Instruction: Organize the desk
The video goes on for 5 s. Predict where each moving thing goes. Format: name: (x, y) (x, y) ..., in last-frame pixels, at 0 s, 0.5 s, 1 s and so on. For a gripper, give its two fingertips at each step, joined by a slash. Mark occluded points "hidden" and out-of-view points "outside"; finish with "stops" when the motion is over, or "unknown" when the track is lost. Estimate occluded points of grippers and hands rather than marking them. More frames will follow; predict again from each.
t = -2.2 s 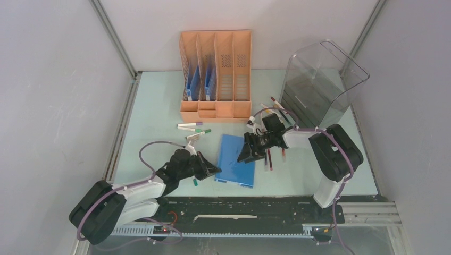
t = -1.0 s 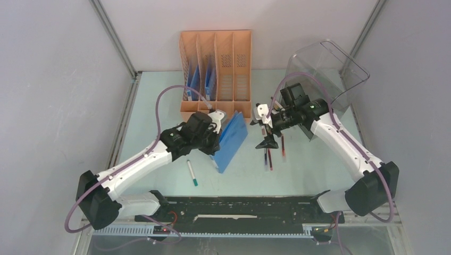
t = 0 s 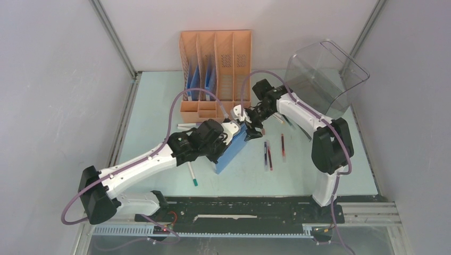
blue folder: (231, 146) (229, 148) (233, 151) (237, 154) (240, 155) (243, 156) (244, 155) (230, 129) (216, 92) (220, 74) (222, 69)
robot's left gripper: (223, 154)/(223, 154) (220, 152)/(222, 154) (202, 137)/(218, 152) (204, 146)/(219, 159) (212, 146)/(223, 161) (229, 155)/(232, 163) (233, 157)/(234, 159) (218, 136)/(220, 138) (208, 96)/(211, 97) (217, 74)/(220, 75) (220, 72)/(223, 73)
robot's right gripper: (245, 140)/(238, 126) (244, 140)/(243, 139) (245, 142)/(245, 142) (249, 144)/(249, 144) (256, 145)/(256, 145) (258, 148)/(258, 148) (262, 153)/(258, 144) (279, 142)/(280, 124) (283, 149)/(284, 129) stops

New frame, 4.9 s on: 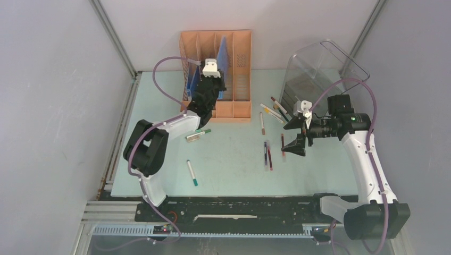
blue folder: (221, 68) (224, 75) stops
robot's left gripper: (220, 72)/(223, 72) (223, 78)/(225, 78) (224, 73)/(226, 73) (223, 75)/(228, 75) (218, 75)/(235, 76) (207, 90)/(224, 91) (192, 111)/(209, 114) (186, 125)/(204, 131) (183, 124)/(201, 129) (181, 123)/(199, 127) (187, 123)/(202, 122)
robot's right gripper: (282, 148)/(284, 128) (282, 148)/(284, 128) (282, 148)/(284, 128) (282, 148)/(284, 128) (282, 148)/(284, 128) (287, 145)/(291, 125) (296, 139)/(304, 121) (302, 136)/(313, 123) (314, 124)/(330, 117) (320, 113)/(337, 112) (323, 111)/(332, 111)

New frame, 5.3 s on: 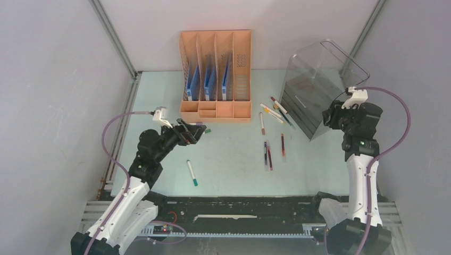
robot's left gripper: (191, 126)/(205, 126) (195, 124)/(207, 125) (200, 123)/(210, 124) (231, 119)/(239, 119) (275, 105)/(281, 100) (297, 101)/(302, 96) (303, 97)/(305, 95) (303, 97)/(303, 97) (298, 93)/(298, 93) (297, 88)/(297, 88) (298, 87)/(298, 87)
robot's right gripper: (323, 112)/(333, 112) (324, 110)/(333, 111) (329, 110)/(339, 111) (312, 124)/(329, 118) (314, 127)/(332, 120) (314, 126)/(332, 120) (314, 126)/(332, 120) (312, 125)/(330, 119) (313, 121)/(329, 114) (322, 115)/(337, 113) (314, 113)/(326, 113)

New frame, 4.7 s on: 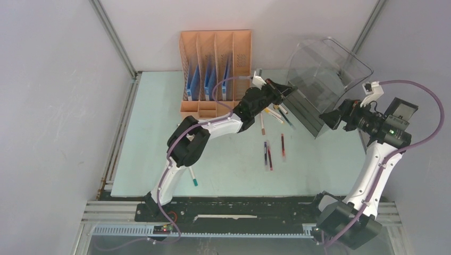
robot's left gripper: (297, 88)/(297, 88) (297, 87)/(297, 87) (298, 86)/(298, 86) (298, 85)/(298, 85) (293, 87)/(297, 84) (259, 105)/(273, 109) (245, 114)/(262, 121) (248, 126)/(264, 131) (254, 137)/(266, 141) (260, 150)/(266, 153) (260, 153)/(266, 155)
robot's right gripper: (321, 115)/(335, 113) (313, 112)/(325, 113) (315, 110)/(329, 112) (314, 100)/(323, 103) (322, 98)/(324, 99) (324, 100)/(324, 100) (322, 102)/(322, 102) stops

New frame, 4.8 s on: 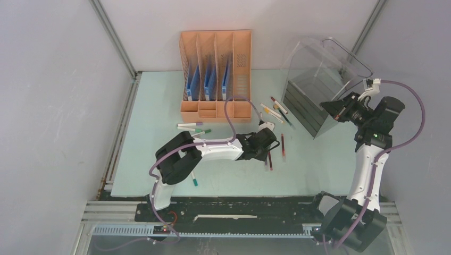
blue pen: (266, 155) (266, 155) (266, 155) (265, 155) (257, 154) (264, 142) (283, 122) (299, 105) (308, 91) (310, 87) (307, 97)
robot's left gripper: (260, 153)/(265, 155) (260, 154)/(266, 156) (262, 154)/(269, 156) (265, 155)/(266, 156) (259, 156)/(259, 156) (254, 141)/(254, 141) (278, 126)/(278, 126) (302, 103)/(302, 103) (309, 86)/(309, 86) (310, 86)/(310, 86) (307, 90)/(310, 86)

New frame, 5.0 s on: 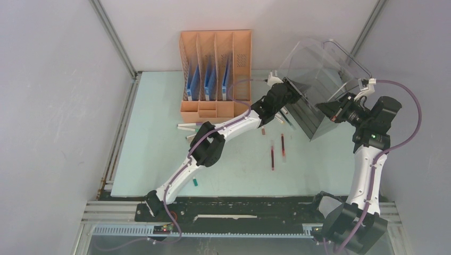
robot's left gripper: (307, 90)/(310, 86) (302, 96)/(304, 94) (290, 99)/(294, 97) (260, 116)/(270, 117) (226, 116)/(243, 120) (222, 126)/(235, 129) (242, 130)/(259, 133) (256, 145)/(275, 149) (263, 153)/(276, 157) (270, 154)/(277, 156) (271, 156)/(275, 158)

